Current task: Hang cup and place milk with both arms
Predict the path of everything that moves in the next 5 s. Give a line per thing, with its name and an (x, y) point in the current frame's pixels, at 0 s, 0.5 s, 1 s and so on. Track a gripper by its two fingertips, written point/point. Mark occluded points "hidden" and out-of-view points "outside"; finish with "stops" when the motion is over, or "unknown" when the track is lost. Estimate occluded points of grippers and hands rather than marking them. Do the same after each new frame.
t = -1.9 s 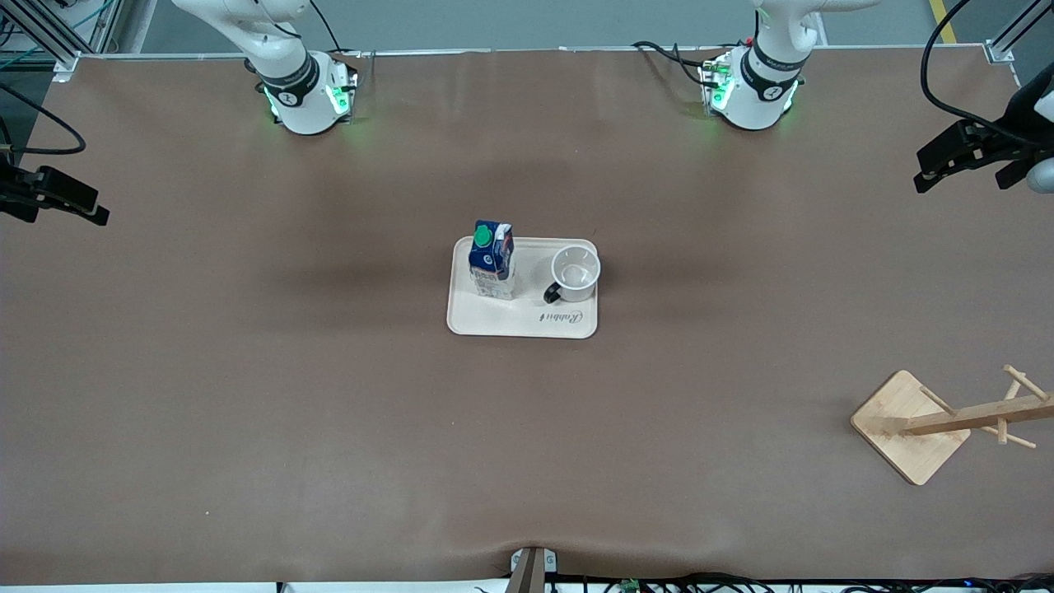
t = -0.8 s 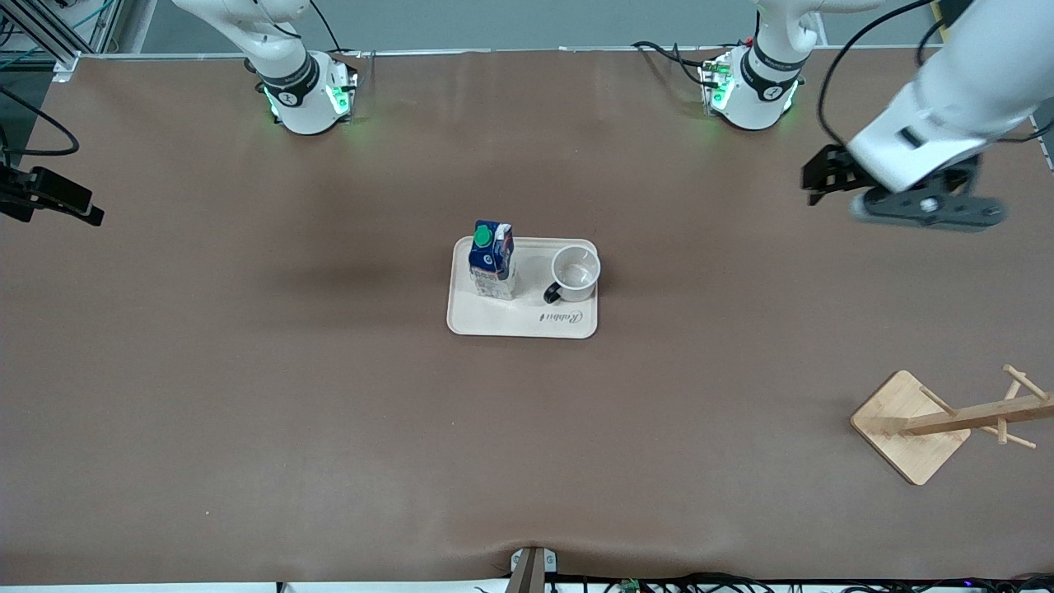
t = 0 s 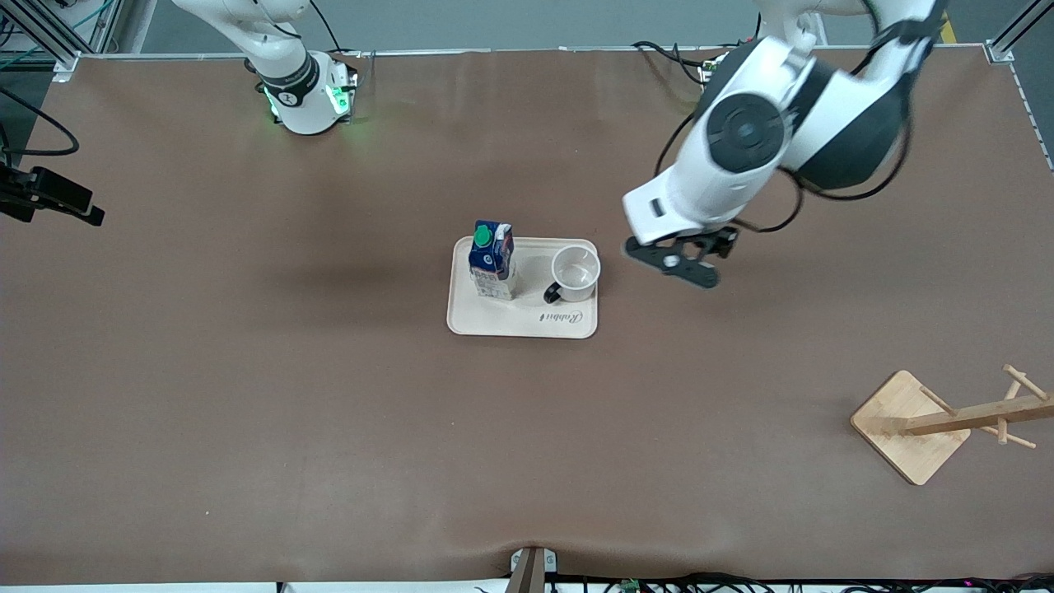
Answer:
white smiley cup with black handle: (573, 273) (573, 273) (573, 273) hidden hidden hidden (682, 290) (740, 308) (857, 323) (916, 328) (947, 328)
robot's left gripper: (644, 229)/(697, 251) (588, 243)/(628, 269) (572, 267)/(601, 292) (565, 278)/(585, 298) (573, 293)/(577, 297) (580, 302)/(581, 303) (649, 310)/(651, 311) (769, 319)/(772, 320) (886, 331)/(889, 332) (942, 342)/(945, 343) (985, 345)/(987, 346)
robot's right gripper: (34, 216)/(98, 219) (34, 216)/(98, 219) (36, 216)/(100, 219) (44, 218)/(106, 220) (49, 221)/(110, 223) (61, 226)/(122, 226) (57, 227)/(118, 227) (147, 267)/(204, 261) (244, 256)/(301, 254) (435, 241)/(486, 251) (460, 240)/(506, 254)

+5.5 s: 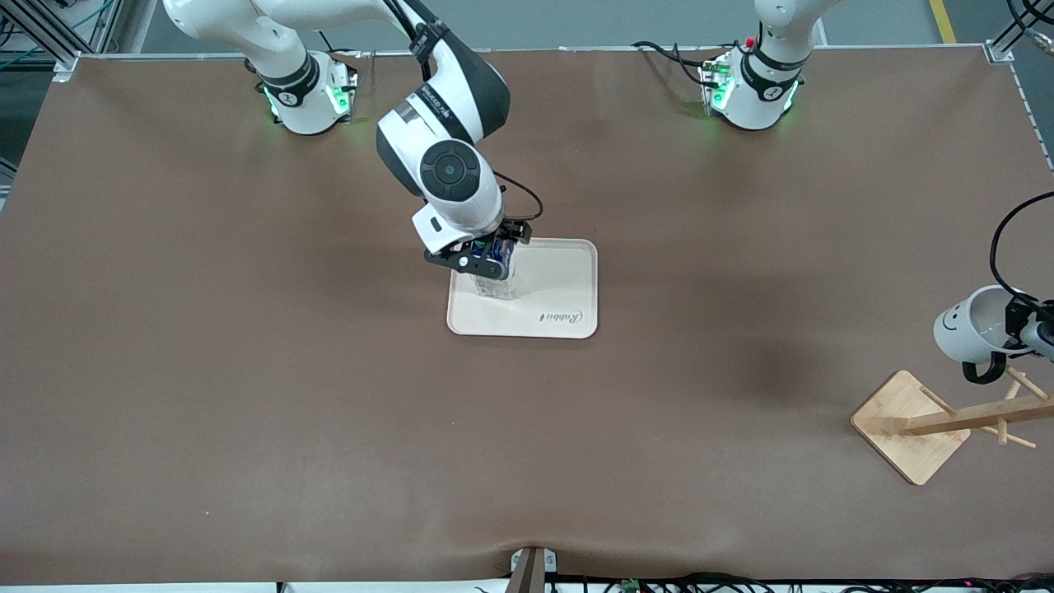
blue and white milk carton: (492, 260) (466, 265) (407, 272) (280, 285) (209, 291) (207, 289) (218, 285) stops
white smiley cup with black handle: (978, 328) (992, 330) (1003, 332) (1004, 345) (988, 381) (985, 383) stops
robot's left gripper: (1008, 349)/(1011, 351) (1027, 353)/(1030, 354) (1037, 352)/(1040, 353) (1041, 358)/(1045, 361) (1008, 347)/outside (1007, 323)/outside (950, 295)/(1017, 299) (934, 282)/(1002, 282) (925, 247)/(1003, 244) (914, 189)/(991, 185) (915, 171)/(992, 167)
robot's right gripper: (467, 227)/(513, 238) (480, 237)/(506, 243) (393, 242)/(420, 252) (220, 256)/(247, 265) (160, 270)/(184, 275) (177, 268)/(200, 271) (171, 264)/(209, 269) (161, 262)/(206, 267) (70, 262)/(129, 266) (32, 227)/(100, 232) (71, 177)/(140, 179)

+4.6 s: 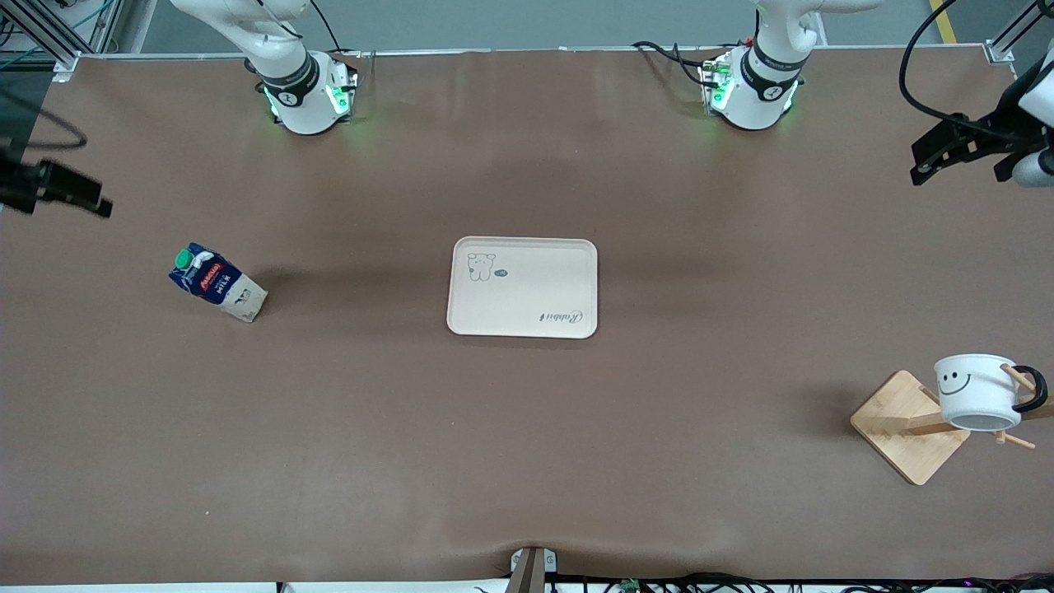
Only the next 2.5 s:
robot's left gripper: (916, 179)/(992, 176) (911, 172)/(986, 169) (896, 187)/(970, 185) (885, 189)/(957, 186) stops
robot's right gripper: (37, 206)/(108, 209) (73, 179)/(142, 181) (68, 181)/(136, 184) (61, 181)/(128, 186) stops

